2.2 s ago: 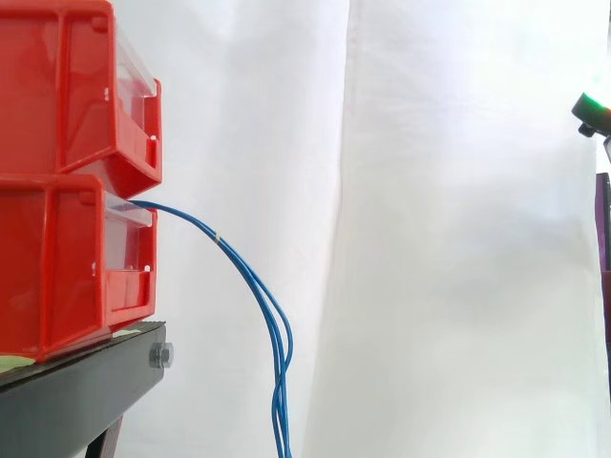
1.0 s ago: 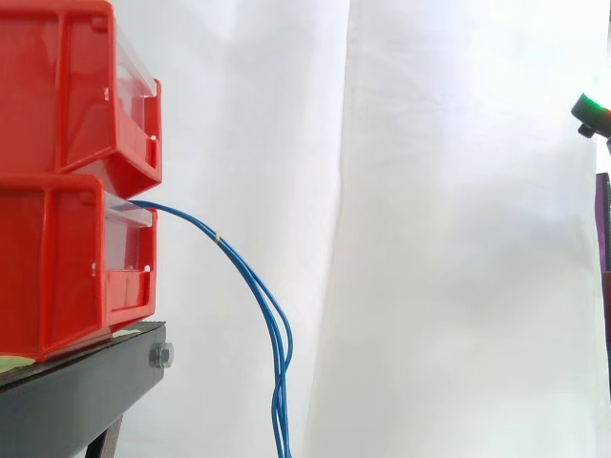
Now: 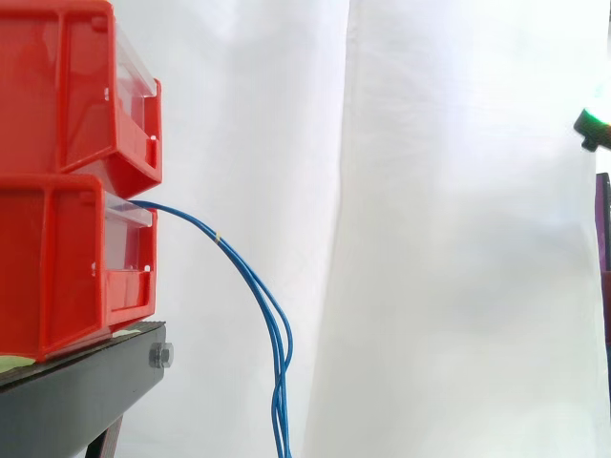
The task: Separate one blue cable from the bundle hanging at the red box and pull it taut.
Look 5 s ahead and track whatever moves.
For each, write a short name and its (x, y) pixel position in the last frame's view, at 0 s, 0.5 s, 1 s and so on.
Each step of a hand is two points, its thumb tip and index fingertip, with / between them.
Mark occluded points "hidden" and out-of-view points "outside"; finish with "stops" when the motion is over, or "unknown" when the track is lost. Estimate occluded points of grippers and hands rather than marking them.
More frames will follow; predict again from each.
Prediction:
five-fingered robot hand: (609, 33)/(592, 103) (609, 116)/(537, 188) (584, 161)/(480, 234) (538, 178)/(433, 261) (478, 177)/(392, 275) (371, 251)/(288, 354) (353, 242)/(263, 346) (335, 232)/(237, 338) (317, 223)/(212, 330) (296, 254)/(183, 346) (297, 231)/(185, 341)

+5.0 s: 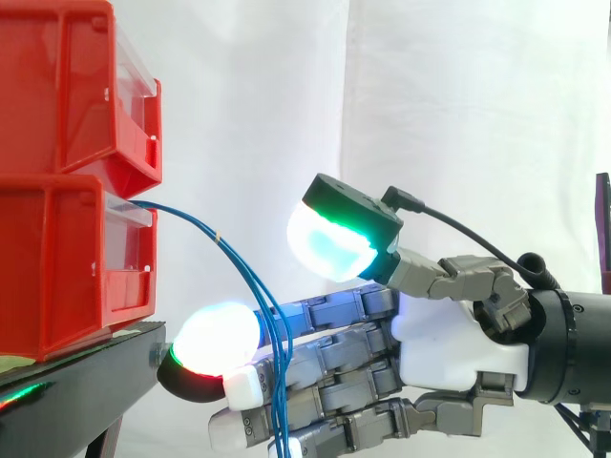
blue cable: (262, 289) (265, 290) (266, 290) (267, 290) (268, 290) (280, 289) (286, 288) (292, 288) (309, 285) (335, 276) (358, 263)
blue cable with yellow tag: (258, 294) (262, 294) (263, 294) (265, 293) (267, 293) (279, 291) (284, 290) (290, 290) (306, 288) (329, 276) (349, 257)
blue cable: (266, 291) (268, 291) (269, 291) (270, 291) (270, 291) (282, 289) (289, 288) (294, 288) (311, 285) (336, 276) (359, 262)
five-fingered robot hand: (297, 231)/(185, 341) (300, 202)/(181, 306) (298, 200)/(183, 304) (296, 198)/(185, 301) (294, 197)/(187, 299) (285, 196)/(193, 281) (280, 199)/(198, 275) (274, 224)/(205, 273) (276, 218)/(229, 270) (284, 192)/(251, 254) (291, 175)/(267, 233)

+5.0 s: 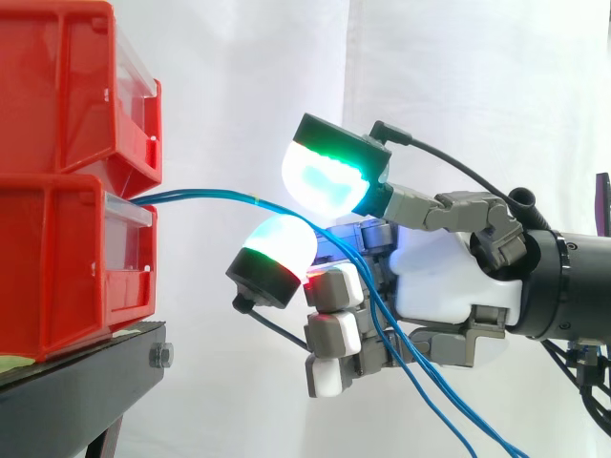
blue cable: (359, 263) (353, 261) (358, 261) (361, 262) (357, 261) (353, 261) (350, 262) (346, 261) (342, 258) (343, 262) (339, 257)
blue cable with yellow tag: (349, 258) (345, 257) (348, 257) (348, 258) (346, 259) (344, 261) (343, 262) (340, 259) (336, 254) (333, 255) (298, 268)
blue cable: (360, 262) (354, 261) (359, 261) (362, 262) (358, 262) (354, 262) (348, 262) (344, 260) (342, 258) (341, 261) (336, 257)
five-fingered robot hand: (290, 174)/(265, 232) (293, 188)/(273, 240) (289, 196)/(272, 241) (290, 186)/(272, 241) (288, 194)/(267, 240) (284, 203)/(264, 241) (295, 211)/(267, 240) (298, 209)/(269, 239) (285, 198)/(269, 240) (295, 216)/(271, 244) (316, 218)/(272, 245)

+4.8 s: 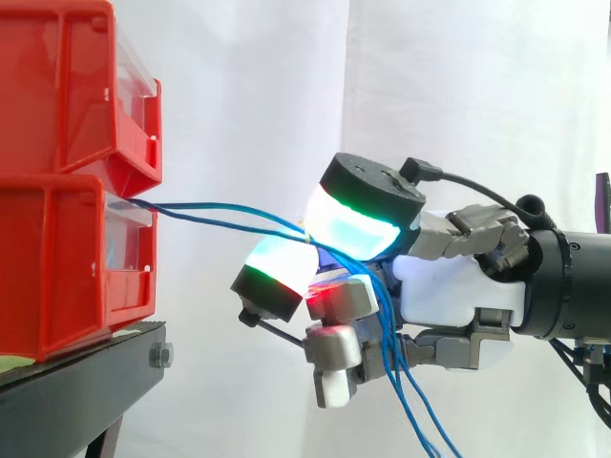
blue cable: (342, 259) (334, 255) (331, 259) (327, 261) (322, 264) (318, 266) (318, 264) (319, 261) (319, 265) (320, 268) (320, 271)
blue cable with yellow tag: (333, 254) (228, 298) (244, 293) (248, 293) (253, 294) (256, 294) (254, 293) (252, 293) stops
blue cable: (338, 258) (332, 255) (327, 257) (323, 259) (319, 262) (315, 264) (316, 264) (317, 263) (317, 267) (317, 271) (318, 274)
five-fingered robot hand: (311, 219)/(273, 246) (327, 214)/(271, 241) (284, 209)/(271, 246) (283, 214)/(269, 250) (282, 220)/(266, 254) (283, 226)/(265, 257) (292, 232)/(270, 257) (301, 239)/(275, 258) (301, 240)/(274, 260) (302, 241)/(273, 262) (307, 247)/(274, 265)

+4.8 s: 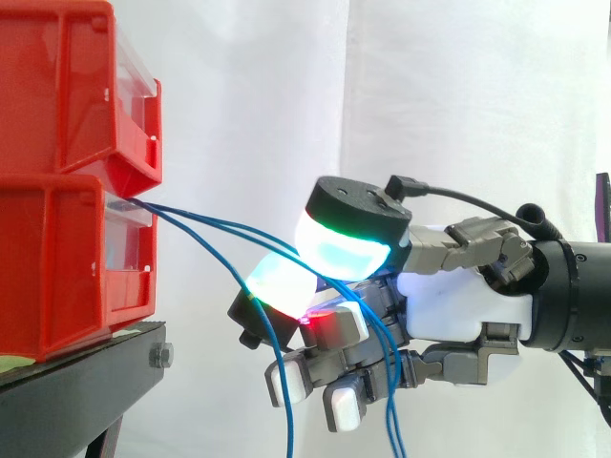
blue cable with yellow tag: (249, 293) (248, 294) (246, 295) (244, 295) stops
blue cable: (317, 273) (318, 275) (319, 272) (318, 267) (318, 265) (319, 268) (319, 272) (293, 283) (263, 289) stops
five-fingered robot hand: (303, 242)/(273, 263) (313, 255)/(275, 267) (309, 245)/(276, 266) (303, 232)/(277, 263) (306, 234)/(282, 261) (306, 233)/(286, 262) (309, 239)/(291, 262) (325, 272)/(293, 262) (322, 255)/(296, 264) (301, 213)/(297, 266) (301, 231)/(299, 268)

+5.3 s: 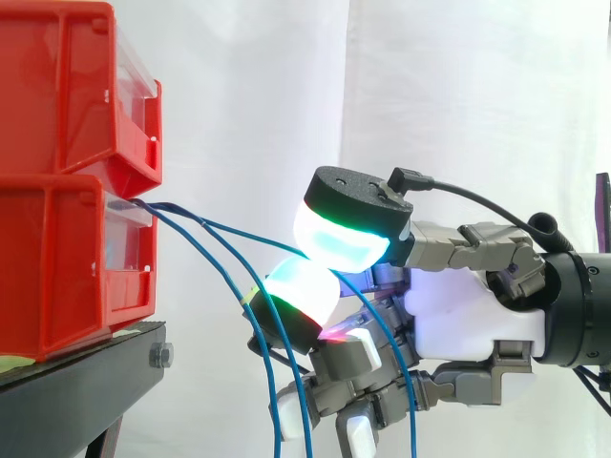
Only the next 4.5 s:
blue cable: (329, 270) (339, 279) (342, 266) (345, 253) (346, 246) stops
blue cable with yellow tag: (241, 298) (236, 305) (218, 314) (201, 323) stops
blue cable: (264, 289) (252, 294) (250, 296) stops
five-fingered robot hand: (302, 233)/(302, 268) (327, 251)/(328, 284) (380, 248)/(382, 282) (433, 246)/(436, 280) (443, 239)/(444, 275) stops

